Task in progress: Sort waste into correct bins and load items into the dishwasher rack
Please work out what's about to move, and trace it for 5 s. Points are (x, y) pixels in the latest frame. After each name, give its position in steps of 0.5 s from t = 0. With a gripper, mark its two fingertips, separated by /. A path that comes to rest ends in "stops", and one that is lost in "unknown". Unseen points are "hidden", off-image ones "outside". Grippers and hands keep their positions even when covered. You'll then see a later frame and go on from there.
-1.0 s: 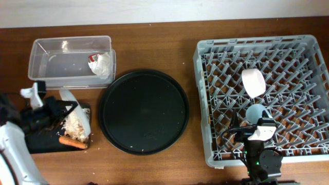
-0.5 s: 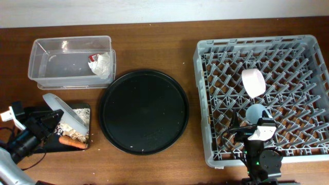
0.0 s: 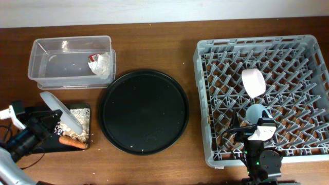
grey plate: (62, 113) (100, 75) (177, 54) (213, 67) (215, 75) stops
robot's left gripper: (61, 111)/(61, 111) (92, 79)/(92, 79) (199, 60)/(199, 60) (214, 72)/(214, 72) (190, 71)/(205, 77) (134, 83)/(160, 97) (96, 92)/(129, 108) (100, 100)/(129, 113) (102, 112)/(130, 123) (105, 114)/(132, 125) (105, 114)/(132, 125)

